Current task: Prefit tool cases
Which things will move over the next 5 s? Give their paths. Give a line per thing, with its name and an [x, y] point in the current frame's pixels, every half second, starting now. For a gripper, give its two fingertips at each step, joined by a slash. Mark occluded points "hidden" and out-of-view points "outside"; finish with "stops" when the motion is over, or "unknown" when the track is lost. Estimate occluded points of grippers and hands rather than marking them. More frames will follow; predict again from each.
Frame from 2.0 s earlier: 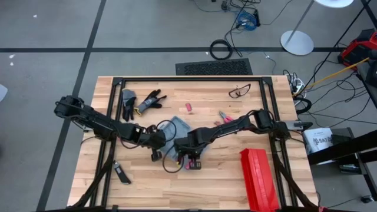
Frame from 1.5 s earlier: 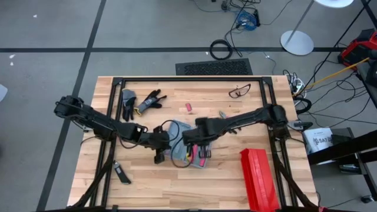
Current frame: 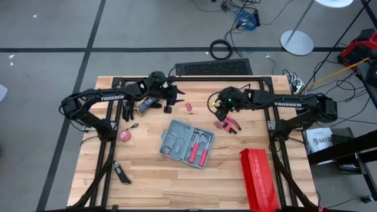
grey tool case: [187, 144] [187, 144] [187, 144] [187, 144] [187, 144] [188, 146] [192, 151] [195, 154] [194, 152] [196, 151] [202, 154]
pink-handled pliers: [230, 121] [230, 121] [230, 121] [229, 120] [227, 120] [223, 143] [214, 169] [213, 178] [213, 174] [216, 175] [219, 183]
robot's left gripper: [185, 94]/[184, 100] [185, 95]/[183, 101] [185, 101]/[184, 106] [185, 104]/[184, 109] [170, 108]/[169, 114] [164, 125]/[163, 130] [171, 139]/[171, 145] [170, 149]/[170, 155] [169, 147]/[170, 153] [172, 147]/[174, 153] [175, 148]/[175, 154]
robot's right gripper: [216, 108]/[219, 104] [229, 118]/[234, 114] [231, 122]/[234, 117] [232, 122]/[232, 121] [229, 117]/[230, 116] [227, 141]/[227, 140] [209, 170]/[209, 168] [213, 180]/[214, 178] [214, 167]/[214, 166] [206, 169]/[206, 169] [205, 167]/[205, 167]

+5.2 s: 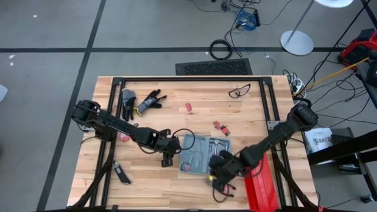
grey tool case: [204, 155] [204, 155] [204, 155] [204, 155] [204, 155] [204, 155] [203, 158] [202, 166] stops
pink-handled pliers: [220, 186] [220, 187] [220, 187] [219, 189] [220, 179] [215, 179] [207, 169] [202, 171] [199, 171] [196, 171] [195, 171]
robot's left gripper: [175, 148]/[176, 154] [178, 136]/[179, 143] [177, 131]/[178, 137] [176, 125]/[178, 132] [188, 140]/[186, 146] [194, 132]/[191, 137] [186, 136]/[184, 142] [182, 154]/[182, 160] [185, 148]/[184, 154] stops
robot's right gripper: [211, 174]/[211, 174] [219, 197]/[220, 191] [221, 195]/[223, 190] [219, 194]/[219, 192] [218, 183]/[219, 181] [214, 191]/[215, 190] [206, 171]/[207, 170] [202, 177]/[203, 176] [197, 179]/[198, 179] [193, 178]/[198, 175] [207, 176]/[208, 175]

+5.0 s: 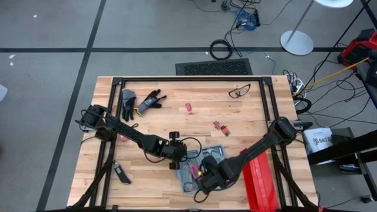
grey tool case: [201, 168] [201, 168] [201, 168] [200, 168] [196, 160] [192, 152] [189, 144] [188, 142] stops
pink-handled pliers: [195, 171] [194, 172] [192, 172] [190, 171] [188, 164] [185, 156] [183, 149] [182, 147] stops
robot's left gripper: [185, 147]/[185, 153] [185, 146]/[185, 152] [185, 143]/[185, 149] [185, 143]/[186, 149] [187, 142]/[187, 148] [189, 138]/[190, 144] [188, 124]/[189, 131] [175, 94]/[178, 100] [176, 96]/[177, 102] [183, 103]/[183, 110] [189, 95]/[190, 102]
robot's right gripper: [208, 175]/[209, 174] [200, 179]/[200, 179] [202, 178]/[202, 178] [191, 173]/[191, 173] [209, 187]/[209, 187] [209, 184]/[209, 184] [202, 158]/[202, 158] [218, 119]/[218, 119] [227, 106]/[227, 106] [216, 109]/[216, 109] [217, 99]/[217, 98]

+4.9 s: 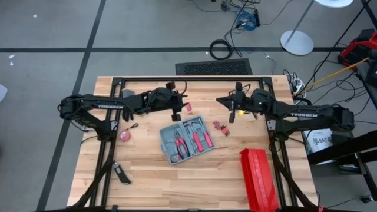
robot's left gripper: [188, 96]/[189, 102] [190, 96]/[192, 102] [191, 97]/[191, 103] [188, 96]/[189, 102] [188, 100]/[189, 106] [190, 101]/[191, 106] [190, 101]/[191, 106] [190, 100]/[191, 106] [189, 98]/[191, 104] [187, 88]/[189, 94] [184, 93]/[185, 99]
robot's right gripper: [216, 99]/[216, 99] [218, 100]/[220, 97] [216, 104]/[217, 102] [218, 110]/[219, 108] [217, 121]/[219, 117] [215, 124]/[217, 120] [213, 126]/[217, 121] [215, 127]/[217, 125] [214, 119]/[215, 118] [205, 125]/[206, 124] [196, 129]/[197, 128]

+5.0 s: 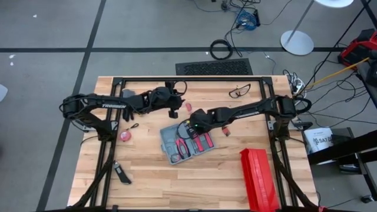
grey tool case: [187, 140] [187, 140] [187, 140] [187, 140] [187, 140] [188, 140] [189, 140] [191, 140] [191, 140] [194, 138] [195, 138]
pink-handled pliers: [181, 145] [181, 145] [181, 145] [181, 145] [181, 145] [182, 145] [184, 144] [185, 144] [186, 143] [188, 142] [189, 141]
robot's left gripper: [184, 93]/[185, 99] [182, 104]/[181, 110] [180, 106]/[180, 112] [180, 106]/[180, 112] [180, 106]/[180, 112] [181, 107]/[180, 113] [181, 113]/[180, 119] [181, 113]/[180, 119] [182, 117]/[180, 122] [183, 125]/[181, 131] [183, 131]/[183, 132]
robot's right gripper: [196, 129]/[197, 128] [196, 129]/[198, 128] [198, 129]/[199, 128] [197, 130]/[199, 129] [196, 130]/[199, 128] [196, 131]/[196, 131] [195, 133]/[195, 133] [199, 131]/[199, 131] [200, 130]/[200, 130] [202, 127]/[202, 127] [204, 129]/[204, 129]

